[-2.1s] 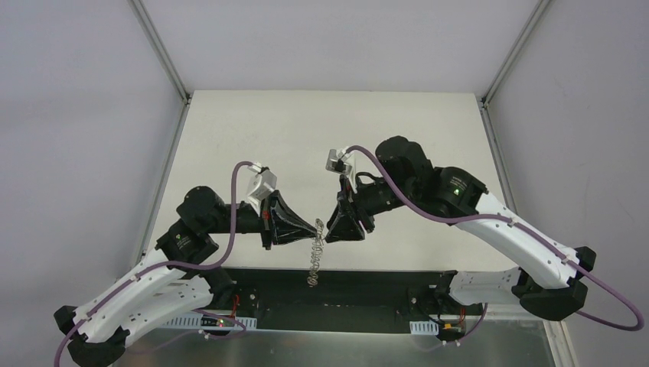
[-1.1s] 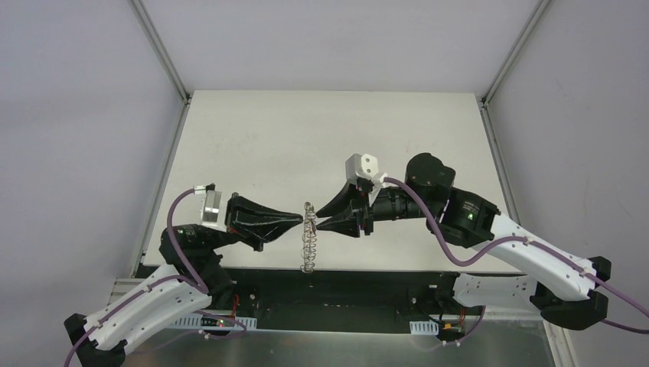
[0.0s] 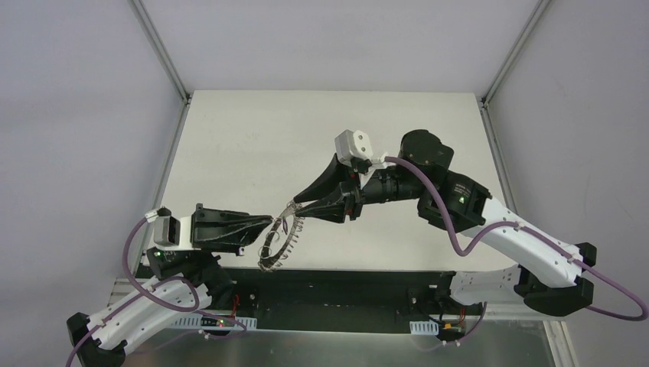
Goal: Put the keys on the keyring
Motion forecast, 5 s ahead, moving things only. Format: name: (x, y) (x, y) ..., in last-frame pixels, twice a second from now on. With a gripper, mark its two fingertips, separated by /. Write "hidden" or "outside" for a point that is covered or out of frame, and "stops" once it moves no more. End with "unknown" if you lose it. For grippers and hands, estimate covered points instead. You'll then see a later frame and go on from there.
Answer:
metal disc with keyrings: (281, 237) (269, 241) (265, 243) (272, 236) (283, 247) (299, 253) stops
key with black tag: (284, 225) (276, 225) (273, 225) (274, 226) (296, 234) (327, 242) stops
robot's left gripper: (268, 216)/(268, 218) (261, 214)/(261, 216) (257, 214)/(257, 216) (257, 214)/(257, 216) (255, 215)/(255, 216) (254, 214)/(254, 216) (264, 194)/(264, 196) (268, 169)/(277, 175) (273, 184)/(288, 187) (276, 193)/(292, 196) (273, 191)/(289, 194)
robot's right gripper: (295, 211)/(294, 199) (278, 212)/(277, 202) (273, 217)/(272, 209) (271, 213)/(271, 213) (273, 218)/(273, 218) (276, 216)/(276, 215) (300, 212)/(304, 201) (322, 207)/(331, 202) (324, 226)/(334, 222) (324, 237)/(334, 232) (324, 242)/(333, 237)

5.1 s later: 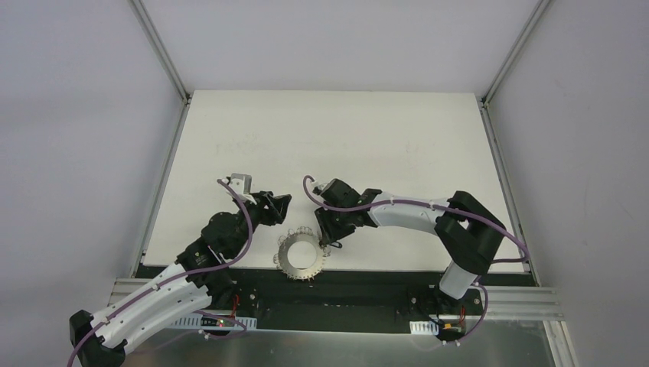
robot's left gripper: (273, 191)/(289, 194) (273, 192)/(290, 195) (273, 192)/(290, 195) (272, 192)/(289, 195) (265, 191)/(282, 193) (265, 191)/(282, 194) (266, 192)/(283, 194) (266, 192)/(282, 195) (268, 199)/(284, 203) stops
robot's right gripper: (324, 242)/(333, 238) (325, 240)/(332, 236) (323, 239)/(329, 234) (322, 237)/(328, 230) (309, 238)/(315, 230) (308, 245)/(313, 236) (327, 253)/(332, 245) (330, 238)/(336, 226) (333, 242)/(332, 226) (334, 243)/(330, 230) (333, 244)/(329, 234)

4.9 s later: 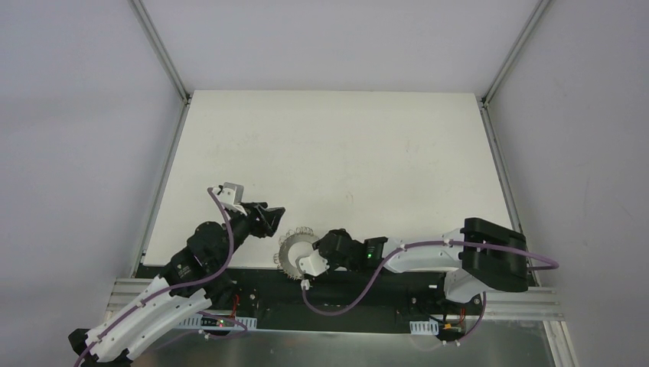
metal disc with keyrings: (301, 253) (301, 253) (301, 253) (300, 253) (300, 252) (313, 254) (331, 253) (334, 252) (334, 257) (319, 266) (307, 273)
key with black tag: hidden hidden hidden hidden hidden hidden hidden (341, 249) (355, 267) (374, 279) (378, 277)
robot's left gripper: (267, 202)/(283, 207) (266, 202)/(282, 207) (265, 202)/(281, 207) (265, 202)/(281, 207) (265, 202)/(281, 207) (269, 201)/(284, 207) (296, 204)/(307, 216) (313, 213)/(320, 227) (327, 218)/(329, 233) (326, 225)/(327, 237) (312, 211)/(319, 222)
robot's right gripper: (333, 244)/(329, 234) (328, 243)/(324, 233) (327, 243)/(323, 236) (323, 241)/(322, 238) (326, 242)/(326, 241) (329, 239)/(329, 239) (331, 235)/(331, 235) (337, 238)/(337, 238) (335, 231)/(335, 231) (333, 225)/(333, 225) (339, 244)/(345, 231)

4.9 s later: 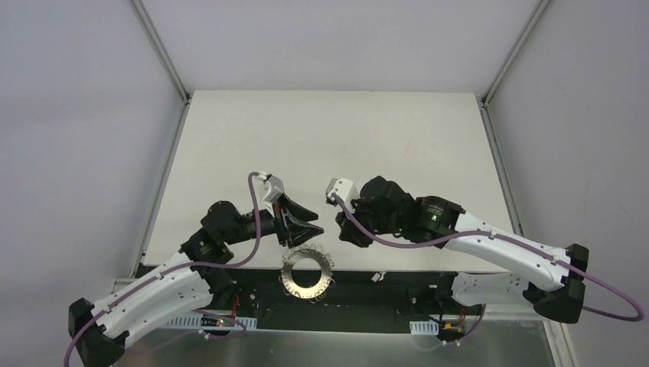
robot's left gripper: (319, 216)/(323, 228) (291, 210)/(303, 215) (277, 213)/(297, 217) (268, 212)/(295, 215) (268, 210)/(296, 213) (267, 211)/(295, 213) (260, 214)/(287, 213) (252, 211)/(280, 211) (249, 215)/(276, 215) stops
robot's right gripper: (340, 236)/(342, 232) (335, 249)/(346, 237) (323, 250)/(338, 239) (311, 182)/(342, 172) (325, 190)/(356, 180) (324, 278)/(338, 253) (309, 301)/(313, 274) (272, 301)/(276, 276) (277, 297)/(281, 278) (284, 296)/(287, 281) (286, 288)/(287, 284)

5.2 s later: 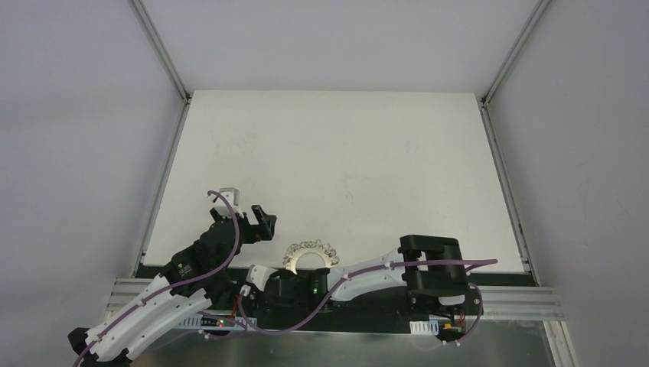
metal disc with keyrings: (310, 268) (307, 271) (312, 270) (323, 265) (321, 263) (312, 263) (314, 255) (318, 240) (315, 237) (317, 245) (317, 245)
robot's left gripper: (247, 216)/(274, 215) (253, 216)/(280, 218) (274, 208)/(294, 219) (306, 215)/(312, 236) (314, 233)/(313, 242) (317, 244)/(317, 245) (317, 242)/(316, 243) (315, 225)/(315, 227) stops
robot's right gripper: (287, 285)/(287, 284) (298, 267)/(298, 267) (314, 254)/(314, 253) (315, 247)/(315, 246) (316, 244)/(316, 244) (316, 242)/(316, 242) (315, 240)/(316, 237) (324, 242)/(326, 227) (313, 241)/(316, 224) (315, 234)/(317, 225) (314, 228)/(315, 224)

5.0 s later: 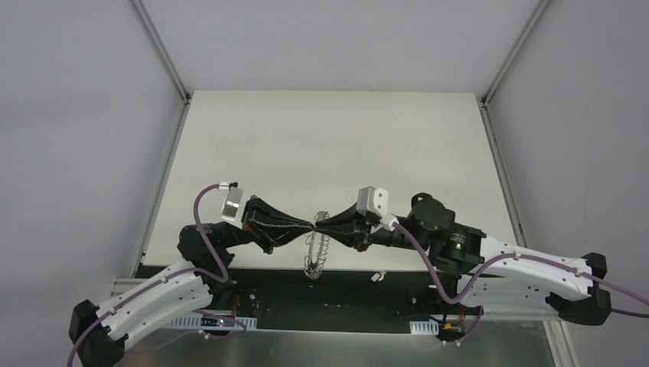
robot's left gripper: (312, 224)/(312, 225) (310, 225)/(310, 227) (313, 233)/(311, 243) (322, 232)/(321, 239) (324, 237)/(323, 238) (318, 232)/(318, 233) (314, 225)/(314, 226) stops
robot's right gripper: (314, 228)/(315, 224) (313, 226)/(313, 225) (320, 231)/(320, 231) (323, 234)/(324, 233) (325, 238)/(325, 238) (329, 241)/(332, 225) (321, 245)/(323, 228) (318, 237)/(319, 220) (315, 236)/(316, 224) (313, 233)/(313, 228) (312, 233)/(312, 232)

